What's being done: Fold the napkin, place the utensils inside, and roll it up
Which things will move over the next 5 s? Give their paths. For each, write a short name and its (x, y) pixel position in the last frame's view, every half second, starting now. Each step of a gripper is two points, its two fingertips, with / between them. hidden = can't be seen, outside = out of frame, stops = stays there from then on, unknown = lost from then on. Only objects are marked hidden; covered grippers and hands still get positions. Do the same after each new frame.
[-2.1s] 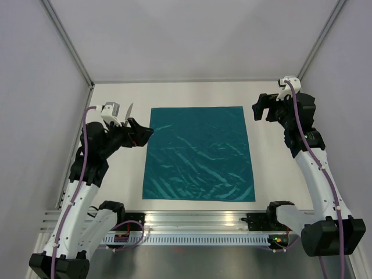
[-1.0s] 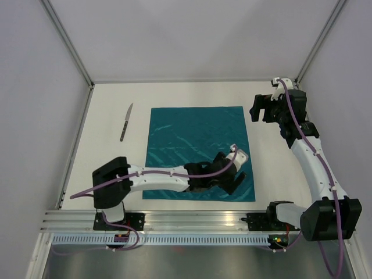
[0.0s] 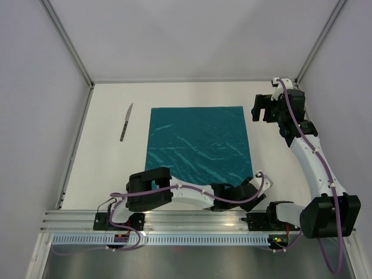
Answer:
robot's left gripper: (251, 193)/(257, 201) (252, 196)/(256, 202) (254, 199)/(254, 199) (252, 198)/(255, 203) (254, 201)/(258, 207) (256, 200)/(259, 207) (257, 201)/(257, 201) (256, 198)/(256, 198) (255, 194)/(255, 194) (244, 180)/(244, 180) (225, 156)/(225, 156)

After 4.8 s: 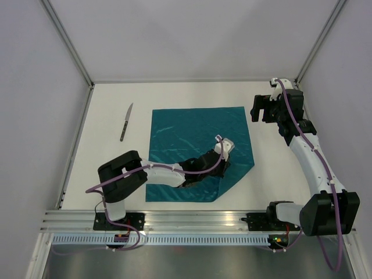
teal napkin: (199, 152) (194, 148) (190, 146) (187, 143) (183, 141) (182, 140) (181, 139) stops
robot's left gripper: (230, 164)/(230, 164) (210, 142)/(210, 142) (186, 126)/(186, 126) (173, 116)/(173, 116) (167, 112)/(167, 112) (163, 108)/(163, 108) (160, 106)/(160, 106) (160, 106)/(160, 106) (159, 105)/(159, 105) (158, 105)/(158, 105) (157, 102)/(157, 102)

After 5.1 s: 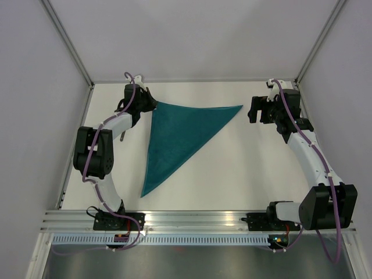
robot's left gripper: (157, 102)/(157, 102) (158, 105)/(158, 105) (156, 105)/(156, 105) (155, 105)/(155, 105) (155, 106)/(155, 105) (145, 106)/(155, 103) (126, 121)/(137, 117) (121, 129)/(130, 124) (120, 125)/(129, 122) (121, 126)/(126, 124) (123, 125)/(125, 125)
robot's right gripper: (249, 113)/(268, 112) (249, 113)/(267, 112) (249, 114)/(267, 112) (249, 114)/(267, 112) (249, 114)/(267, 112) (248, 114)/(266, 112) (244, 115)/(262, 113) stops

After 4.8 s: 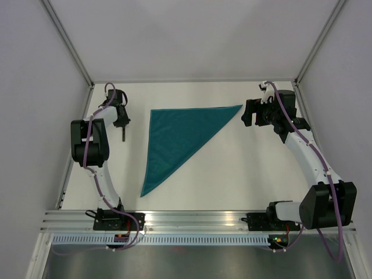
dark-handled knife: (124, 122) (124, 121) (125, 114) (157, 113) (186, 132) (193, 140) (193, 145) (194, 147) (195, 147) stops
robot's left gripper: (123, 126)/(125, 125) (124, 125)/(125, 125) (127, 120)/(127, 119) (156, 115)/(156, 115) (187, 136)/(188, 136) (192, 146)/(193, 147) (191, 149)/(191, 149) (192, 149)/(193, 149) stops

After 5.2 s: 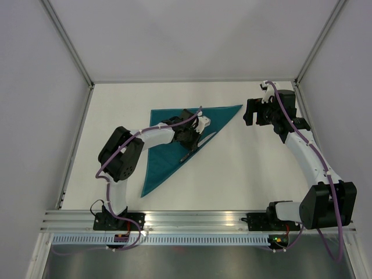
robot's left gripper: (195, 149)/(196, 150) (195, 148)/(197, 150) (196, 136)/(201, 139) (142, 91)/(156, 93) (106, 104)/(121, 103) (107, 108)/(122, 106) (110, 110)/(125, 108) (111, 110)/(125, 109) stops
robot's right gripper: (244, 116)/(262, 114) (244, 116)/(262, 114) (243, 117)/(260, 114) (199, 141)/(210, 129) (167, 192)/(168, 174) (151, 204)/(150, 187) (145, 205)/(143, 188) (143, 201)/(142, 188) (143, 194)/(143, 192) (144, 197)/(143, 190) (144, 198)/(143, 190)

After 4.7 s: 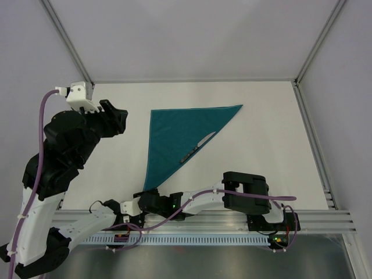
robot's left gripper: (112, 112)/(127, 111) (113, 113)/(128, 112) (113, 114)/(128, 112) (92, 123)/(107, 121) (93, 127)/(109, 125) (93, 127)/(109, 125) (93, 128)/(109, 125) (93, 128)/(109, 126) stops
robot's right gripper: (144, 198)/(143, 190) (144, 198)/(143, 190) (144, 199)/(143, 189) (143, 200)/(141, 189) (137, 186)/(138, 174) (139, 186)/(140, 174) (140, 191)/(142, 179) (142, 196)/(143, 184) (142, 197)/(143, 186) (143, 198)/(144, 188) (143, 194)/(144, 191)

